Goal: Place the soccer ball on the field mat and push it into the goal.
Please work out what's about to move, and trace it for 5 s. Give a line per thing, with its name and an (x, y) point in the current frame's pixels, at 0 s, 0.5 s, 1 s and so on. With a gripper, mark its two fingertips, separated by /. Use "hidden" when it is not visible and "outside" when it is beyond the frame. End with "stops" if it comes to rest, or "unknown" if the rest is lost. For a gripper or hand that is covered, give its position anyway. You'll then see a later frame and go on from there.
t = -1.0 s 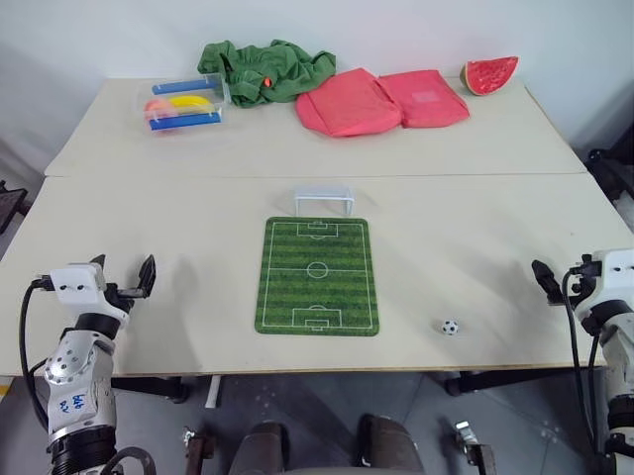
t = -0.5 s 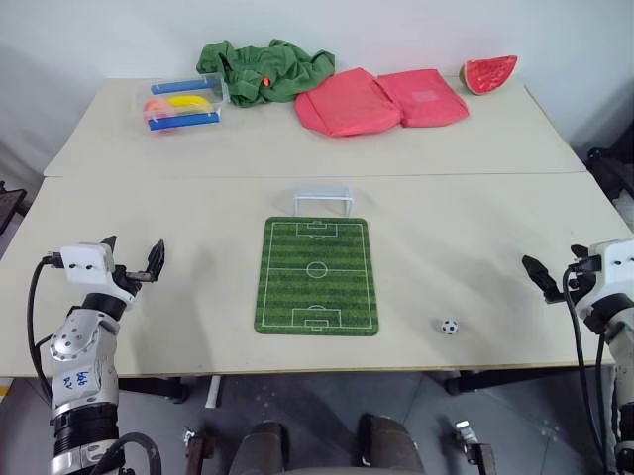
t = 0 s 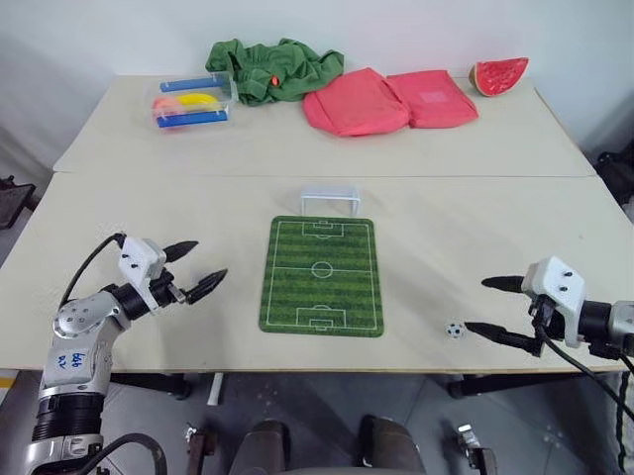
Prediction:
small black-and-white soccer ball: (455, 330) (455, 330) (454, 325) (410, 309) (337, 304) (311, 315) (309, 313) (308, 309) (310, 313) stops
left gripper: (198, 241)/(227, 269) (203, 253)/(230, 281) (205, 254)/(232, 285) (211, 258)/(235, 291) (219, 273)/(237, 311) (218, 277)/(237, 318) (217, 274)/(237, 314) (216, 270)/(237, 309) (216, 265)/(237, 303) (215, 259)/(237, 297) (218, 281)/(233, 322)
right gripper: (465, 324)/(481, 282) (448, 339)/(455, 298) (441, 335)/(443, 313) (399, 317)/(399, 301) (329, 314)/(326, 297) (304, 325)/(300, 308) (301, 323)/(298, 306) (300, 329)/(294, 299) (297, 322)/(292, 291) (294, 312)/(289, 280) (316, 337)/(315, 333)

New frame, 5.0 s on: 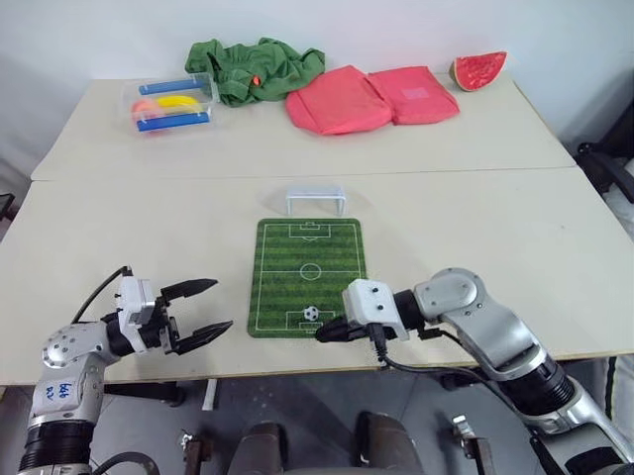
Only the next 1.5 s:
small black-and-white soccer ball: (311, 314) (308, 306) hidden (327, 201)
left gripper: (218, 281)/(233, 322) (218, 279)/(235, 320) (214, 252)/(233, 292) (211, 248)/(231, 286)
right gripper: (316, 337)/(315, 333) (299, 323)/(298, 318) (325, 189)/(325, 185) (351, 210)/(351, 206)

